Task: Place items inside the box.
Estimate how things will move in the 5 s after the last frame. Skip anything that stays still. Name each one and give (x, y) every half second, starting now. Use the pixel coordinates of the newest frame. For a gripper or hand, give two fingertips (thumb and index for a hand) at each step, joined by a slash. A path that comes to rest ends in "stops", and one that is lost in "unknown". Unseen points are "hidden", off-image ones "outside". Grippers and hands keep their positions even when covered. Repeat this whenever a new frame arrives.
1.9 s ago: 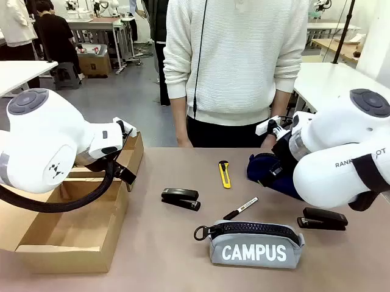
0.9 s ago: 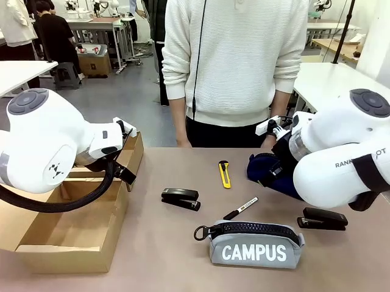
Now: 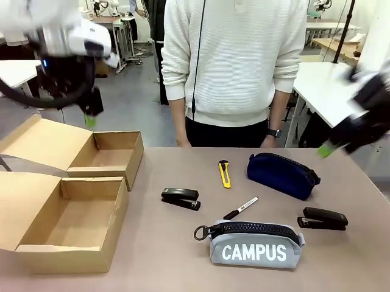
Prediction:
black stapler: (323, 219) (323, 219) (323, 219) (323, 219) (323, 219) (323, 219) (323, 219) (323, 219) (325, 218) (266, 135) (167, 132)
hand on the left: (191, 155)/(186, 163) (190, 155)/(185, 163) (189, 155)/(185, 163) (189, 155)/(184, 163) (189, 155)/(184, 163) (188, 155)/(184, 163) (188, 155)/(183, 163) (187, 155)/(182, 164) (183, 150)/(177, 159) (210, 128)/(207, 137) (155, 132)/(143, 132)
hand on the right: (260, 152)/(263, 162) (259, 152)/(263, 162) (258, 152)/(262, 162) (258, 152)/(261, 162) (258, 152)/(261, 162) (258, 152)/(261, 162) (252, 147)/(257, 157) (292, 191)/(306, 208) (317, 206)/(326, 222) (263, 128)/(258, 144) (241, 124)/(238, 134)
robot's left gripper: (91, 127)/(64, 110) (94, 128)/(68, 110) (95, 129)/(71, 112) (50, 93)/(53, 96) outside outside outside stops
robot's right gripper: (341, 155)/(316, 158) (336, 162)/(311, 166) (334, 159)/(309, 163) (370, 145)/(346, 137) outside outside outside outside/(377, 111) outside outside outside

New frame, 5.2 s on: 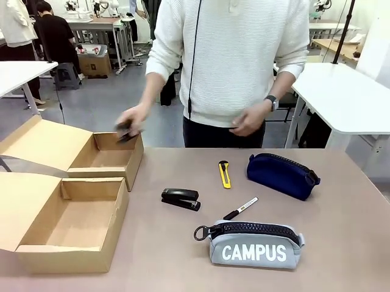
black stapler: (127, 131) (105, 156) (101, 161) stops
yellow utility knife: (225, 174) (225, 174) (225, 174) (225, 174) (225, 174) (225, 174) (225, 174) (224, 172) (203, 166) (155, 158) (118, 155)
navy blue pencil case: (283, 176) (283, 176) (283, 176) (283, 176) (283, 176) (283, 176) (283, 176) (294, 176) (308, 176) hidden hidden
hand on the left: (133, 134)/(117, 130) (115, 159)/(92, 157) (137, 159)/(122, 162) (171, 153)/(165, 162) (173, 152)/(167, 161) (184, 150)/(179, 159) (186, 150)/(181, 159) (187, 149)/(182, 157) (177, 148)/(170, 155) (146, 151)/(136, 155) (121, 155)/(110, 156)
hand on the right: (233, 123)/(230, 131) (254, 144)/(256, 153) (254, 148)/(257, 157) (249, 149)/(252, 158) (250, 150)/(253, 160) (251, 151)/(255, 161) (242, 148)/(246, 158) (220, 150)/(227, 162) (227, 158)/(234, 170) (242, 151)/(247, 162) (254, 147)/(258, 156)
robot's right gripper: outside (373, 148)/(353, 146) (333, 147)/(313, 153) (307, 155)/(289, 164) (297, 169)/(281, 177) (288, 176)/(285, 178) (288, 174)/(287, 175) (289, 173)/(288, 173) (378, 188)/(376, 188) outside outside

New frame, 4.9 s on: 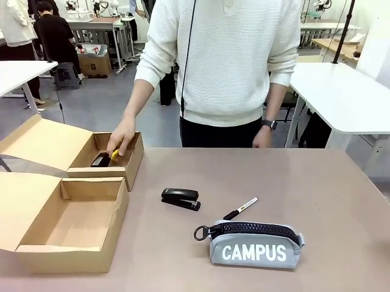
yellow utility knife: (117, 152) (120, 161) (120, 161) (120, 161) (120, 161) (120, 161) hidden hidden hidden hidden hidden
navy blue pencil case: hidden (354, 183) (282, 177) (291, 173) (261, 160) (153, 166) (108, 174) (95, 169) (82, 186) (73, 199) (79, 196)
grey CAMPUS pencil case: (255, 245) (255, 245) (255, 245) (255, 245) (255, 245) (255, 245) (255, 245) (255, 240) hidden hidden (121, 110)
hand on the left: (121, 155)/(110, 155) (137, 153)/(127, 158) (174, 148)/(168, 158) (171, 153)/(165, 161) (168, 153)/(163, 161) (176, 150)/(171, 159) outside outside outside (192, 104)/(184, 113) (137, 99)/(123, 97)
hand on the right: (253, 146)/(257, 155) (255, 149)/(259, 158) (252, 149)/(255, 158) (249, 149)/(253, 158) (249, 150)/(253, 159) (246, 148)/(250, 158) outside (268, 217)/(274, 232) outside outside outside
robot's right gripper: outside (348, 176)/(346, 174) (281, 177)/(279, 175) (294, 172)/(292, 170) (264, 158)/(262, 157) (156, 165)/(153, 163) (116, 173)/(113, 171) (105, 168)/(102, 166) (67, 198)/(64, 196) (83, 204)/(80, 203) (85, 199)/(82, 198)

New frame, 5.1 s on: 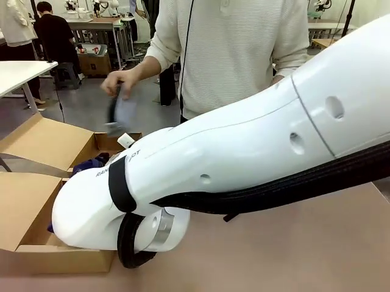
navy blue pencil case: (80, 196) (82, 201) (64, 218) (64, 222) stops
grey CAMPUS pencil case: (121, 110) (117, 142) hidden hidden hidden hidden (125, 156) stops
hand on the left: (126, 98)/(110, 94) (118, 134)/(102, 131) (117, 145)/(102, 142) (118, 145)/(104, 144) (135, 143)/(121, 145) (160, 146)/(151, 152) (178, 149)/(172, 158) (170, 153)/(165, 161) (173, 153)/(168, 161) (182, 152)/(177, 160) (186, 151)/(181, 160)
robot's right gripper: (84, 201)/(81, 199) (94, 206)/(80, 198) (69, 208)/(44, 195) (82, 210)/(45, 191) (74, 209)/(36, 188) (111, 203)/(73, 175) (183, 216)/(155, 188) (186, 208)/(160, 179) (225, 178)/(209, 143) (323, 146)/(330, 106) (340, 165)/(347, 128)

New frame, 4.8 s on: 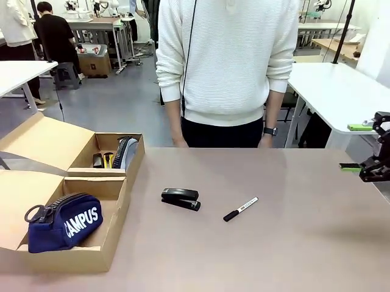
white marker with black cap: (241, 209) (241, 209) (240, 208) (238, 175) (216, 120) (133, 121) (111, 149) (110, 162) stops
hand on the left: (188, 151)/(182, 160) (184, 151)/(178, 159) (180, 148)/(174, 157) (186, 146)/(179, 153) (208, 114)/(211, 125) (133, 122)/(128, 122) (128, 124)/(120, 125) (191, 128)/(186, 136) (176, 146)/(171, 154) (169, 152)/(164, 161) (159, 146)/(154, 155)
hand on the right: (257, 150)/(261, 159) (238, 159)/(240, 167) (233, 187)/(235, 197) (234, 174)/(238, 182) (218, 120)/(214, 131) (233, 137)/(235, 143) (246, 148)/(251, 155) (249, 149)/(253, 158) outside outside outside
robot's right gripper: (341, 165)/(349, 128) (339, 161)/(347, 123) (340, 160)/(348, 122) (340, 160)/(348, 122) (341, 161)/(348, 123) (341, 161)/(348, 123) (321, 164)/(325, 130) (246, 197)/(233, 188) (233, 199)/(223, 205) (189, 170)/(178, 190) (181, 187)/(173, 208)

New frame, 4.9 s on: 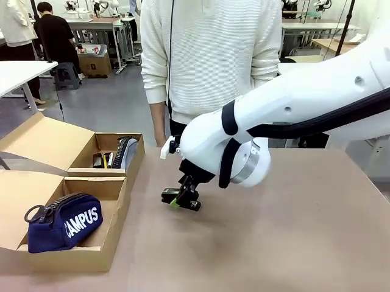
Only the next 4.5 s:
black stapler: (181, 199) (181, 199) (181, 199) (179, 202) (180, 201) (177, 199) (172, 197) (145, 197) (76, 191) hidden
cardboard box with hinged lid: (80, 153) (80, 153) (80, 150) (102, 152) (106, 157) (106, 158) (105, 159) (106, 159) hidden hidden
hand on the left: (170, 150)/(165, 159) (116, 128)/(113, 140) (73, 106)/(73, 121) (118, 107)/(101, 121) (137, 124)/(122, 128) (140, 131)/(126, 132) (142, 134)/(128, 136) (143, 137)/(129, 138) outside outside
hand on the right: outside outside outside (147, 125)/(141, 141) (128, 146)/(127, 160) (125, 155)/(124, 169) (126, 160)/(125, 173) (128, 162)/(127, 174) (178, 139)/(174, 152) outside
robot's right gripper: (180, 184)/(172, 205) (180, 190)/(172, 209) (177, 203)/(176, 204) (176, 203)/(175, 205) (179, 201)/(175, 207) (169, 193)/(163, 197) (173, 197)/(167, 201) (134, 186)/(122, 188) (124, 211)/(109, 212) (76, 196)/(58, 196)

